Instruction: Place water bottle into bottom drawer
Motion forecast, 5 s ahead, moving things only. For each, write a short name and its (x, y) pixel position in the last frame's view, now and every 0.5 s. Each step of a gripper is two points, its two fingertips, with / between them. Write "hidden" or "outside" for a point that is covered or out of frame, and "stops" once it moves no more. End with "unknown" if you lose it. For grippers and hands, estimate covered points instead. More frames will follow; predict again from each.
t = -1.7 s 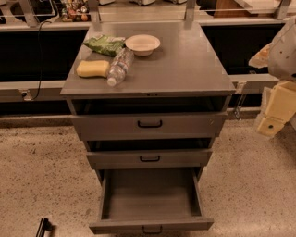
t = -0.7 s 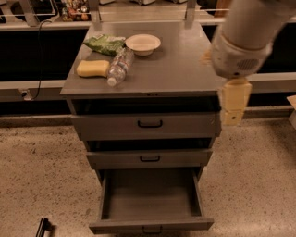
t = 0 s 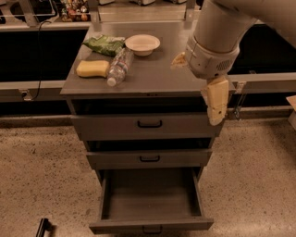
robot gripper with yellow fingers: (171, 67)/(214, 125) (146, 70)/(197, 118) (114, 70)/(174, 104) (89, 69)/(158, 91) (89, 69)/(159, 87) (98, 53)/(165, 67) (105, 47)/(166, 57) (110, 50)/(161, 58) (111, 58)/(154, 64) (110, 62)/(147, 68) (112, 65)/(140, 70)

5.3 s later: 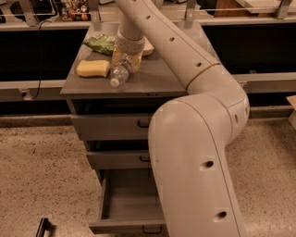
clear plastic water bottle: (124, 67) (134, 66) (156, 62) (172, 79) (181, 102) (182, 113) (186, 136) (185, 145) (186, 153) (184, 162) (183, 172)
robot gripper with yellow fingers: (113, 67)/(136, 72) (125, 63)/(145, 71) (149, 58)/(168, 70) (165, 71)/(182, 89) (174, 93)/(189, 112) (178, 104)/(188, 124) (185, 127)/(191, 147) (184, 136)/(187, 156) (186, 145)/(187, 162) (185, 156)/(186, 172) (183, 167)/(184, 182)

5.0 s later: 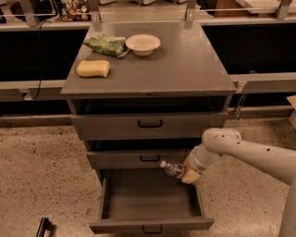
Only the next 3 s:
clear plastic water bottle: (183, 172) (183, 174) (179, 180) (176, 186) (174, 188) (172, 191) (169, 193)
robot gripper with yellow fingers: (183, 167)/(184, 182) (184, 169)/(184, 184) (181, 174)/(180, 189) (178, 179)/(176, 193) (176, 182)/(175, 196) (175, 184)/(173, 199) (173, 185)/(172, 201)

